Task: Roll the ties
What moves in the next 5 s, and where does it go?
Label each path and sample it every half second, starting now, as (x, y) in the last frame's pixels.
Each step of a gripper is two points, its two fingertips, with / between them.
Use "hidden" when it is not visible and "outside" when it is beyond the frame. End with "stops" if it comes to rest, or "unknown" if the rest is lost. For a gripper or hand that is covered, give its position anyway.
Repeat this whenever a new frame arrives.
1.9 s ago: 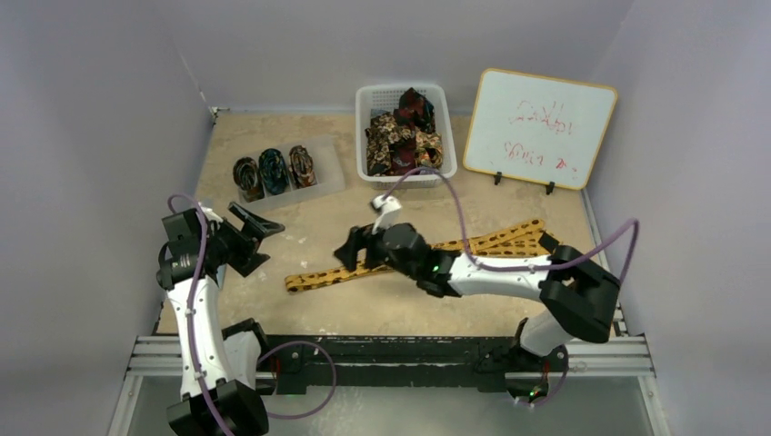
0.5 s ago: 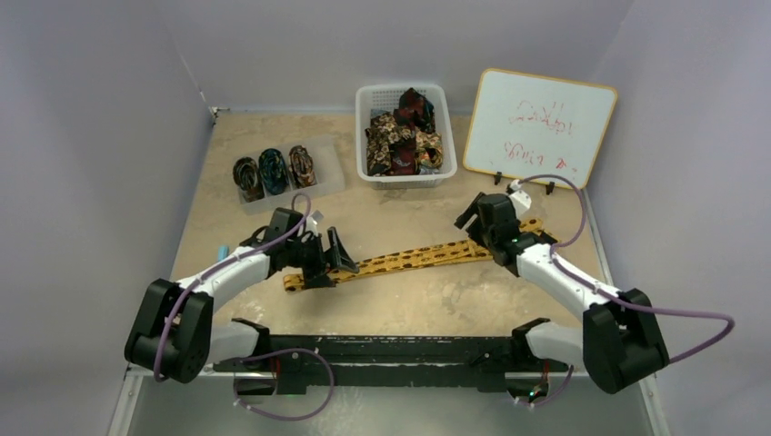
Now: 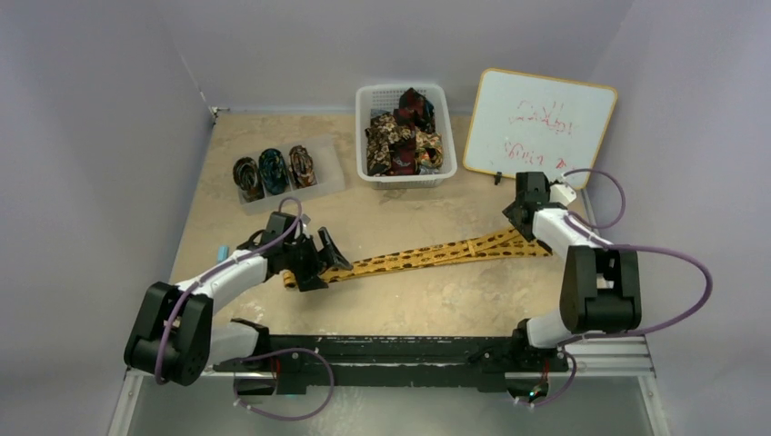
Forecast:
yellow patterned tie: (441, 254) (441, 254) (441, 254) (441, 254) (441, 254) (440, 254) (438, 254) (435, 255) (432, 252) (441, 246) (452, 240)
robot's left gripper: (327, 283)/(349, 266) (319, 277)/(341, 259) (317, 278)/(339, 261) (312, 276)/(334, 258) (300, 280)/(322, 257) (294, 280)/(314, 258) (296, 275)/(304, 265) (293, 270)/(295, 268) (284, 267)/(285, 266) (285, 268)/(287, 266) (289, 269)/(299, 255)
robot's right gripper: (514, 217)/(527, 231) (516, 226)/(522, 232) (523, 225)/(523, 225) (520, 235)/(521, 236) (517, 217)/(530, 232) (496, 205)/(510, 216) (430, 228)/(444, 232) (423, 234)/(437, 237) (437, 233)/(454, 240) (457, 229)/(470, 238) (487, 220)/(500, 230)

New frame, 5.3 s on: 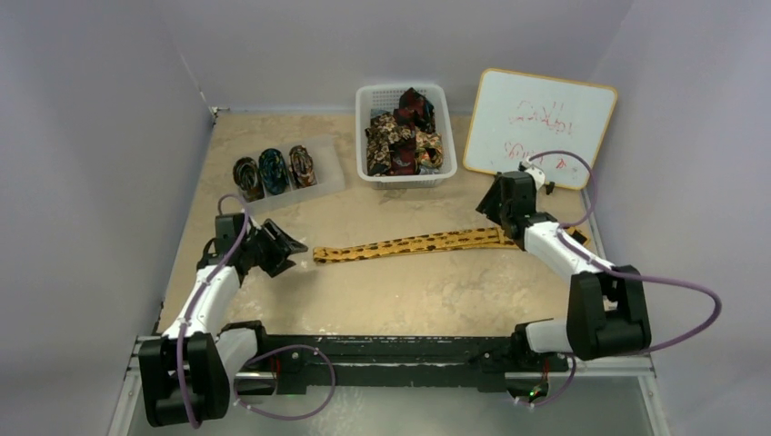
robot's left gripper: (295, 261)/(305, 247) (308, 250)/(327, 242) (313, 256)/(321, 254) (307, 258)/(315, 255) (300, 261)/(313, 255) (298, 262)/(311, 255) (295, 255)/(316, 241) (295, 263)/(315, 247) (296, 264)/(316, 249) (299, 270)/(318, 256) (301, 271)/(320, 257)
robot's right gripper: (482, 204)/(497, 212) (459, 209)/(476, 215) (448, 207)/(466, 212) (439, 216)/(457, 220) (414, 221)/(434, 221) (367, 234)/(383, 229) (371, 201)/(403, 196) (354, 218)/(382, 215) (349, 238)/(369, 234) (349, 239)/(363, 236) (360, 250)/(368, 248)

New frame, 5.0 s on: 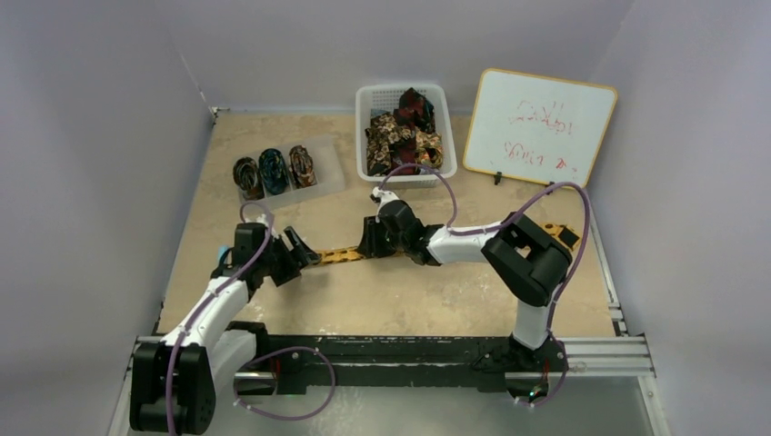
robot's left gripper: (301, 271)/(319, 257) (300, 266)/(319, 254) (310, 262)/(325, 254) (318, 247)/(325, 244) (315, 255)/(326, 250) (318, 256)/(324, 253) (321, 251)/(323, 250) (317, 251)/(319, 250) (318, 252)/(319, 251) (318, 251)/(320, 250) (331, 238)/(333, 238)
robot's right gripper: (359, 250)/(368, 248) (369, 252)/(374, 251) (380, 249)/(384, 248) (380, 250)/(384, 249) (380, 251)/(383, 250) (379, 251)/(383, 250) (376, 248)/(380, 247) (360, 252)/(360, 252) stops

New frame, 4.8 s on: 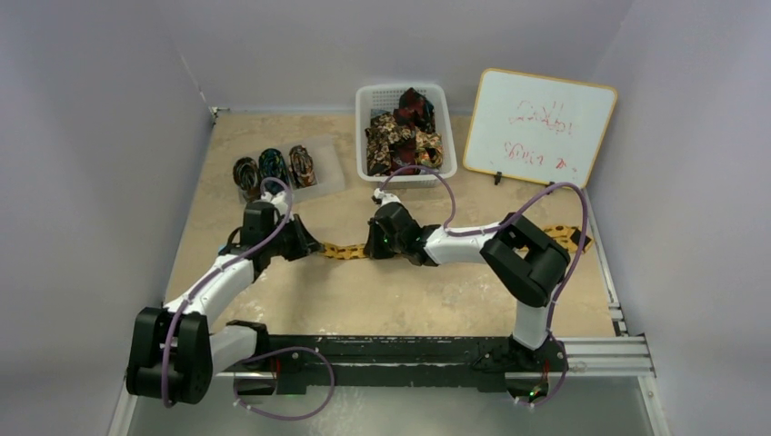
robot's left gripper: (321, 247)/(323, 247) (345, 238)/(346, 238) (360, 236)/(362, 235) (345, 240)/(347, 240) (343, 241)/(345, 241) (343, 239)/(345, 239) (345, 239)/(347, 239) (355, 241)/(357, 241) (370, 247)/(376, 246) (356, 224)/(377, 223) (314, 252)/(332, 242)
robot's right gripper: (365, 250)/(365, 250) (363, 253)/(363, 253) (360, 255)/(360, 255) (359, 245)/(359, 245) (354, 251)/(354, 251) (343, 253)/(343, 253) (348, 245)/(348, 245) (400, 219)/(400, 219) (406, 221)/(409, 221) (384, 228)/(408, 225) (354, 252)/(367, 224)

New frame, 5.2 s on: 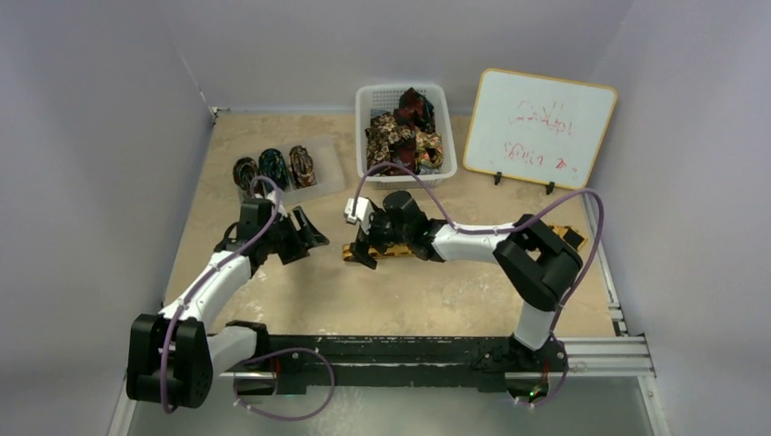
robot's left gripper: (310, 252)/(327, 240) (308, 253)/(325, 241) (308, 255)/(325, 244) (308, 258)/(325, 247) (309, 259)/(325, 248) (310, 259)/(326, 248) (318, 260)/(333, 250) (320, 260)/(334, 251) stops
robot's right gripper: (351, 257)/(359, 227) (352, 263)/(354, 235) (351, 257)/(351, 243) (347, 262)/(346, 254) (347, 267)/(346, 249) (351, 249)/(362, 216) (364, 234)/(385, 232) (364, 251)/(378, 252) (367, 249)/(376, 250) (367, 252)/(374, 252) (368, 249)/(369, 249)

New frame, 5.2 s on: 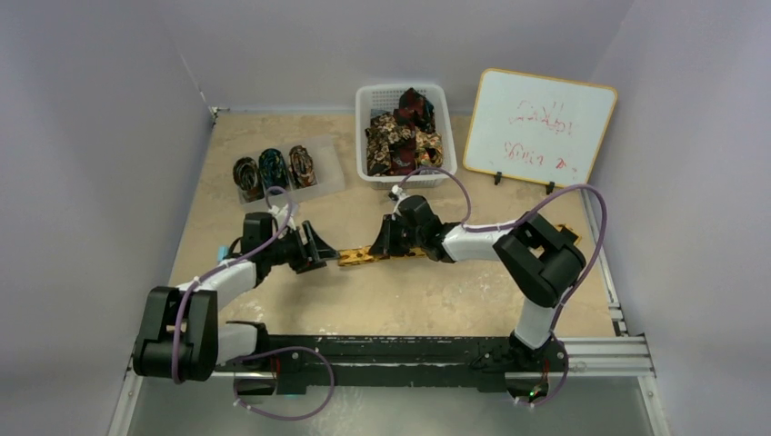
yellow patterned tie: (461, 245) (461, 245) (461, 245) (461, 245) (461, 245) (453, 247) (445, 249) stops
robot's left gripper: (327, 261)/(339, 254) (331, 263)/(341, 257) (337, 260)/(345, 252) (341, 260)/(349, 251) (344, 258)/(345, 256) (338, 257)/(339, 256) (326, 254)/(328, 253) (323, 257)/(325, 256) (322, 256)/(324, 255) (321, 257)/(323, 257) (326, 252)/(328, 252)
robot's right gripper: (370, 251)/(371, 251) (373, 249)/(373, 249) (372, 249)/(372, 249) (371, 250)/(371, 250) (371, 250)/(371, 250) (363, 254)/(370, 253) (355, 248)/(358, 248) (349, 261)/(350, 261) (347, 245)/(349, 244) (348, 255)/(349, 255) (373, 227)/(375, 227)

